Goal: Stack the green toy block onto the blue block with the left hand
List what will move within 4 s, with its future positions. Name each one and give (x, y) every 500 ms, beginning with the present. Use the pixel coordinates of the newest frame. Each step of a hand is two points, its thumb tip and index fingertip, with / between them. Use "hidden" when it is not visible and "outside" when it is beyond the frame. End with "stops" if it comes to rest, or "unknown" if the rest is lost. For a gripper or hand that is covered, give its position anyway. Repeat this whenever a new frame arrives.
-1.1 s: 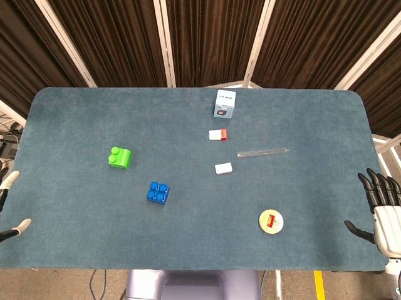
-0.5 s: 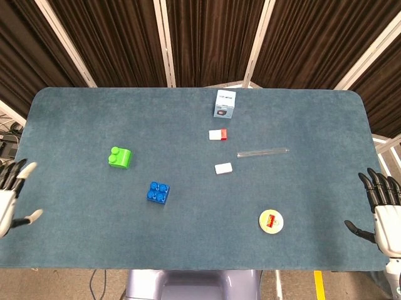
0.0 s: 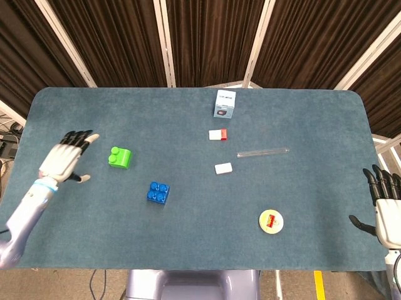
green toy block: (120, 157) (120, 157) (120, 158) (124, 162) (138, 176) (150, 187) (154, 189) stops
left robot hand: (89, 177)/(98, 136) (110, 168)/(121, 132) (117, 168)/(126, 138) (122, 172)/(127, 151) (135, 187)/(142, 164) (147, 197)/(155, 174) (150, 200)/(159, 177) (153, 200)/(162, 178) (154, 201)/(164, 176)
right robot hand: (350, 217)/(365, 169) (358, 215)/(374, 169) (360, 214)/(378, 168) (361, 215)/(379, 168) (360, 215)/(379, 169) (364, 215)/(385, 168) (367, 214)/(389, 167) stops

